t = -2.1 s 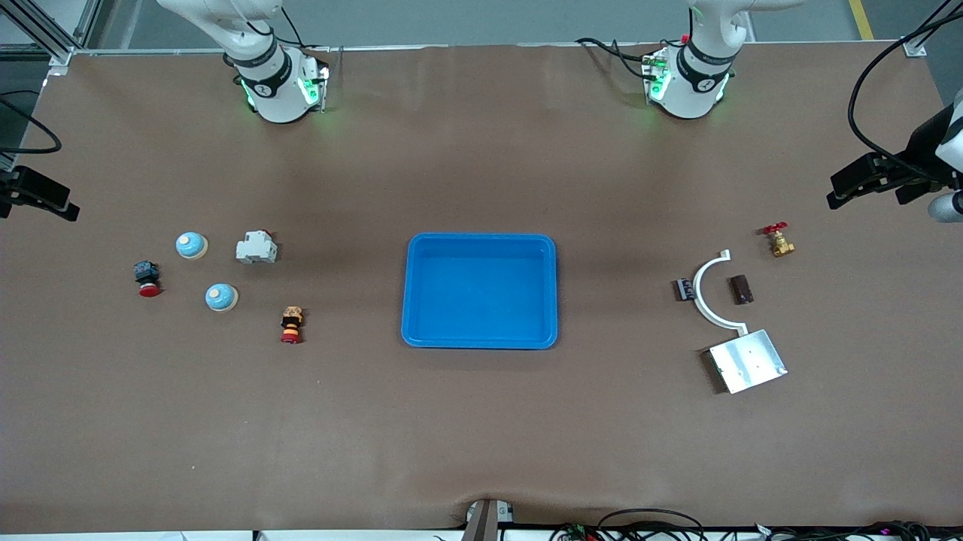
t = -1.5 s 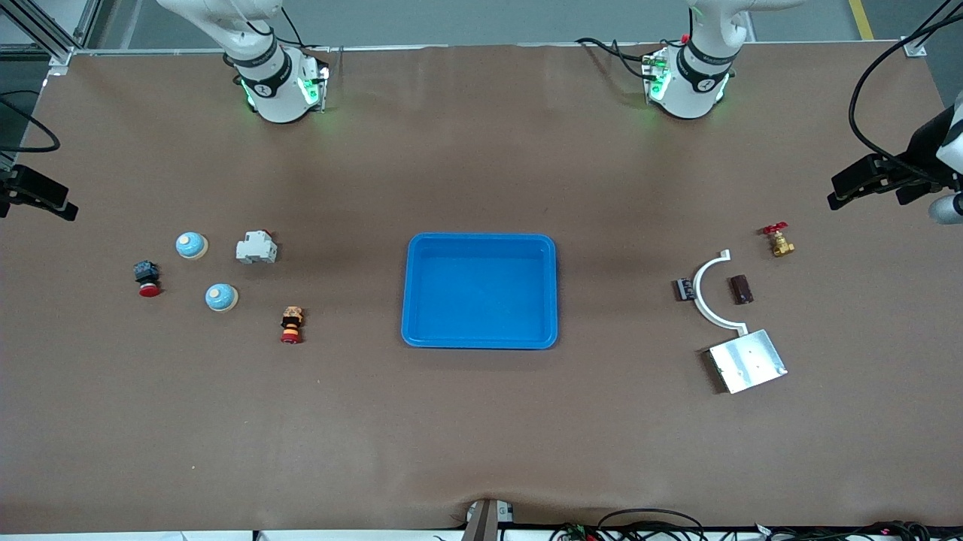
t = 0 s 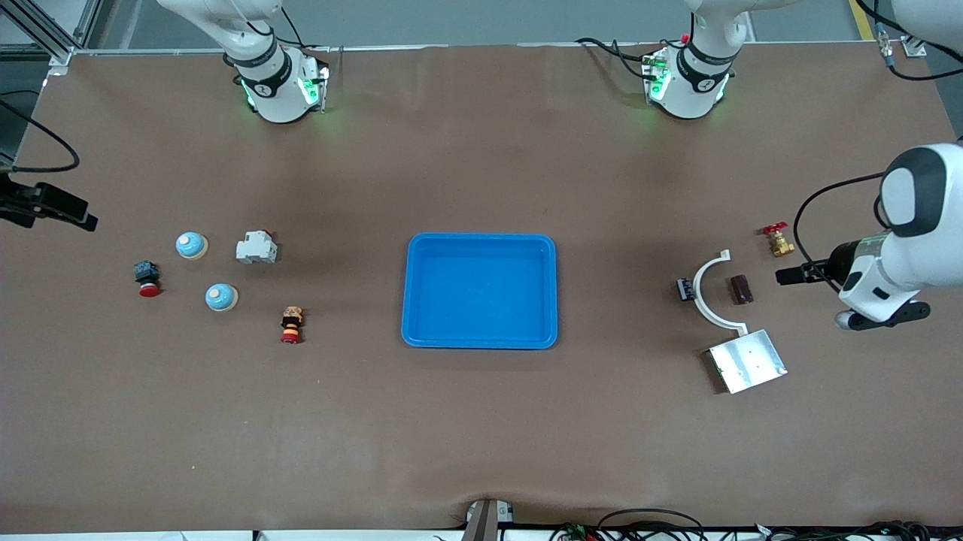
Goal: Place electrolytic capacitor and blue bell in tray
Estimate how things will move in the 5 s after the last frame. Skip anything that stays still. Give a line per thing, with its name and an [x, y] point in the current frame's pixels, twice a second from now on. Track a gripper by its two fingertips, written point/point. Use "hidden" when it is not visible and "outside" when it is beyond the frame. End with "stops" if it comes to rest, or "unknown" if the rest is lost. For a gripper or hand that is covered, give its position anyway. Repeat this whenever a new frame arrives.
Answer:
dark brown electrolytic capacitor: [740, 289] [740, 289] [740, 289] [740, 289] [740, 289] [738, 290] [740, 290] [728, 291] [692, 293] [615, 296] [550, 290]
robot's left gripper: [780, 278]/[824, 269] [759, 292]/[799, 283] [740, 294]/[778, 284] [721, 294]/[757, 285] [721, 294]/[756, 284] [729, 295]/[746, 289] [730, 296]/[741, 292] [735, 289]/[748, 283] [691, 294]/[702, 286] [615, 290]/[626, 281] [552, 286]/[562, 276]
robot's right gripper: [37, 223]/[94, 226] [70, 228]/[121, 229] [116, 232]/[162, 231] [123, 233]/[166, 231] [132, 233]/[173, 231] [137, 240]/[177, 237] [145, 242]/[182, 240] [155, 244]/[191, 244] [166, 247]/[201, 248] [170, 246]/[205, 247] [177, 247]/[205, 247]

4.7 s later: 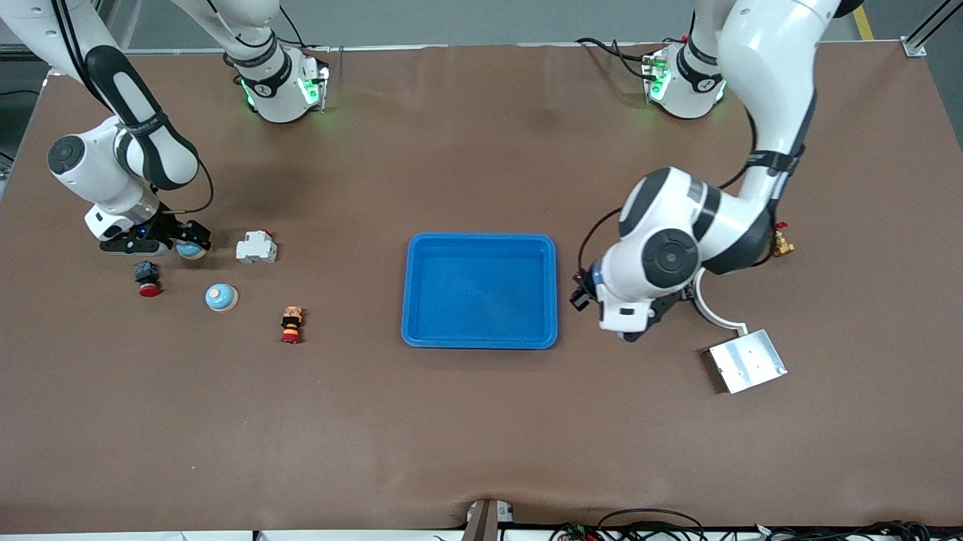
blue bell: [191, 245] [194, 246] [212, 246] [230, 246] [266, 248] [302, 248] [343, 255] [379, 273] [399, 286] [415, 294] [430, 301]
dark brown electrolytic capacitor: [581, 296] [522, 286] hidden hidden hidden hidden [522, 263] stops
robot's left gripper: [584, 291]/[595, 281] [530, 280]/[540, 271] [506, 269]/[516, 260] [514, 267]/[523, 258] [515, 268]/[525, 259] [507, 276]/[532, 253] [524, 272]/[556, 243] [597, 262]/[637, 237] [682, 280]/[728, 263] [666, 284]/[706, 270] [658, 290]/[696, 276]
robot's right gripper: [171, 246]/[206, 246] [180, 249]/[205, 249] [191, 249]/[215, 249] [208, 247]/[232, 248] [255, 246]/[279, 250] [289, 246]/[313, 253] [332, 247]/[355, 258] [368, 269]/[390, 283] [393, 281]/[414, 296] [417, 286]/[437, 303] [423, 291]/[443, 308]

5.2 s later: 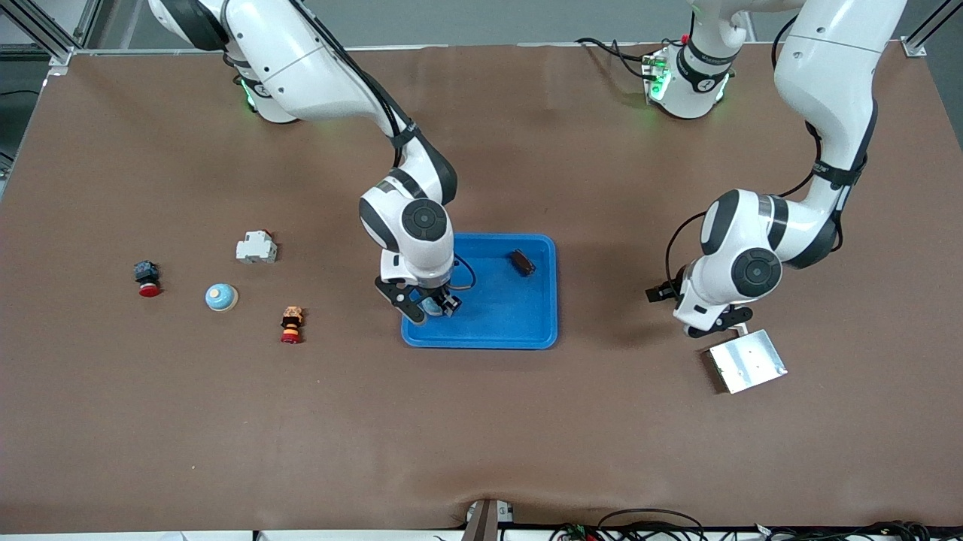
dark striped electrolytic capacitor: hidden hidden hidden hidden hidden [653, 299] [655, 299] [657, 302] [649, 306] [622, 308] [585, 311]
robot's left gripper: [655, 293]/[693, 279] [662, 294]/[700, 282] [656, 297]/[693, 285] [651, 309]/[687, 295] [650, 308]/[687, 294] [653, 301]/[690, 288] [659, 294]/[681, 287] [665, 295]/[678, 291] [656, 298]/[670, 291] [627, 298]/[639, 289] [586, 299]/[597, 288]
robot's right gripper: [424, 293]/[443, 311] [429, 300]/[448, 318] [430, 302]/[449, 319] [425, 300]/[453, 325] [410, 299]/[442, 324] [356, 306]/[392, 329] [288, 291]/[328, 309] [220, 285]/[262, 296] [176, 279]/[220, 284] [172, 278]/[214, 281] [187, 277]/[224, 279]

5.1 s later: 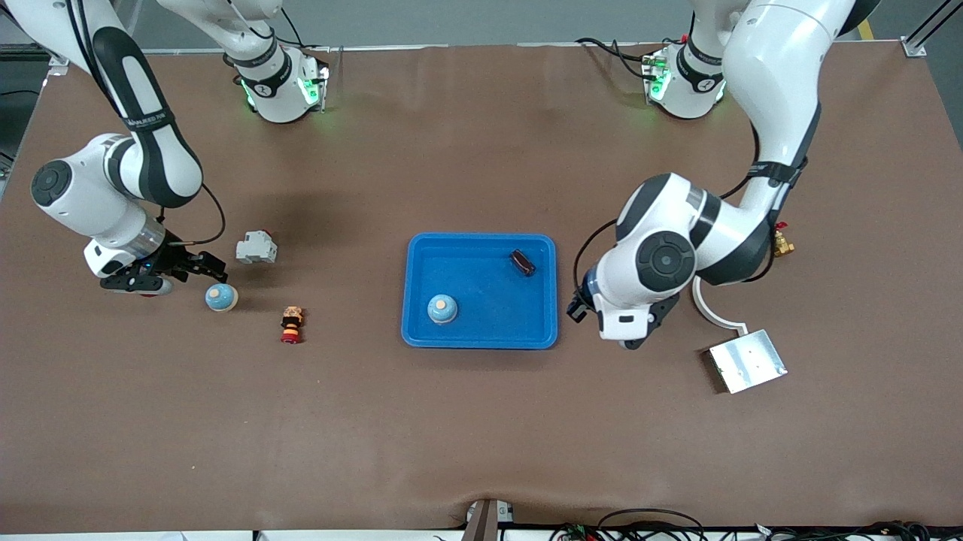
blue bell: [221, 296] [221, 296] [221, 296] [221, 296] [221, 297] [222, 298] [224, 299] [237, 295] [261, 284] [302, 265] [343, 248]
dark striped electrolytic capacitor: [578, 311] [525, 317] [519, 320] [513, 323] [512, 323] [517, 319] stops
robot's left gripper: [578, 302]/[589, 290] [523, 315]/[533, 303] [512, 322]/[521, 311] [510, 324]/[519, 313] [509, 321]/[517, 311] [508, 324]/[519, 311] [501, 334]/[525, 304] [520, 314]/[548, 280] [604, 287]/[638, 251] [727, 243]/[767, 209] [841, 212]/[887, 185]
robot's right gripper: [187, 278]/[223, 279] [192, 286]/[227, 287] [194, 293]/[230, 294] [198, 297]/[233, 297] [201, 298]/[237, 298] [203, 299]/[238, 299] [210, 302]/[234, 302] [223, 299]/[247, 300] [242, 286]/[266, 289] [289, 263]/[313, 270] [331, 245]/[355, 256]

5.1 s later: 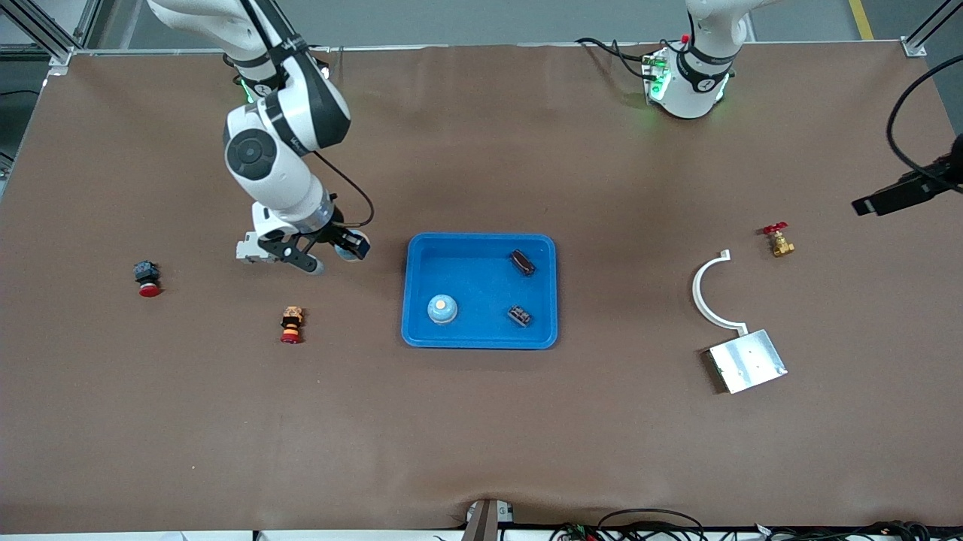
blue bell: [351, 245] [387, 235] [414, 242] [434, 251] [440, 256] [446, 261] [448, 265] stops
robot's left gripper: [858, 208]/[905, 183] [905, 199]/[957, 179] [915, 192]/outside [887, 207]/[946, 198] [864, 214]/[925, 210] [859, 194]/[921, 191] [840, 205]/[905, 204] [849, 207]/[914, 204] stops
robot's right gripper: [338, 243]/[362, 254] [376, 229]/[398, 242] [405, 228]/[427, 243] [422, 246]/[442, 261] [429, 254]/[448, 269] [434, 255]/[453, 269] [437, 262]/[456, 276] [433, 265]/[453, 279] [433, 266]/[452, 280] [428, 261]/[456, 282] [430, 263]/[459, 285]

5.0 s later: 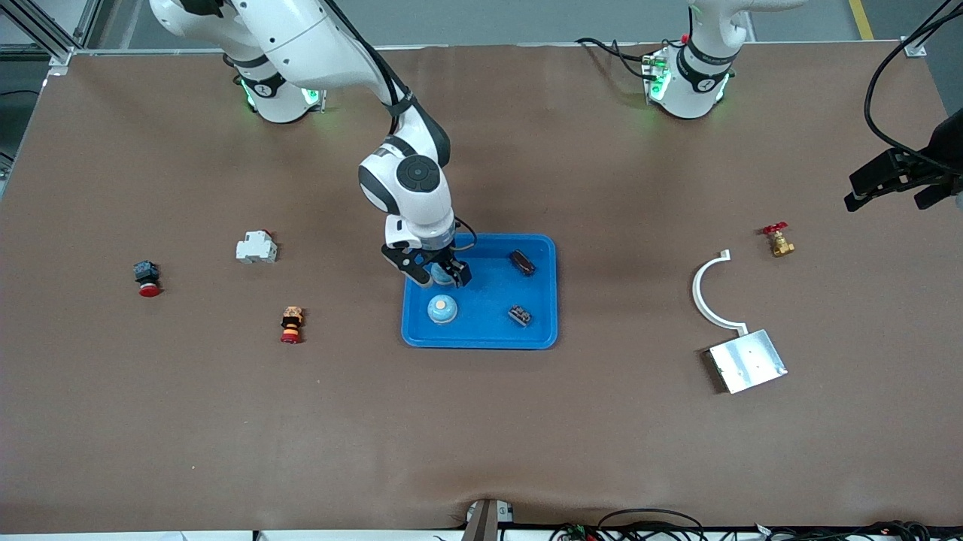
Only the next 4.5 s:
robot's left gripper: [849, 207]/[914, 204] [852, 207]/[917, 204] [849, 207]/[914, 204] [849, 207]/[914, 204] [852, 206]/[917, 204] [852, 206]/[918, 204] [849, 202]/[914, 200] [837, 184]/[900, 182] stops
robot's right gripper: [430, 263]/[458, 284] [425, 269]/[455, 292] [397, 278]/[431, 300] [342, 288]/[382, 306] [275, 297]/[321, 310] [200, 306]/[251, 312] [141, 291]/[194, 293] [101, 263]/[158, 266] [50, 245]/[113, 248] [57, 235]/[114, 237]

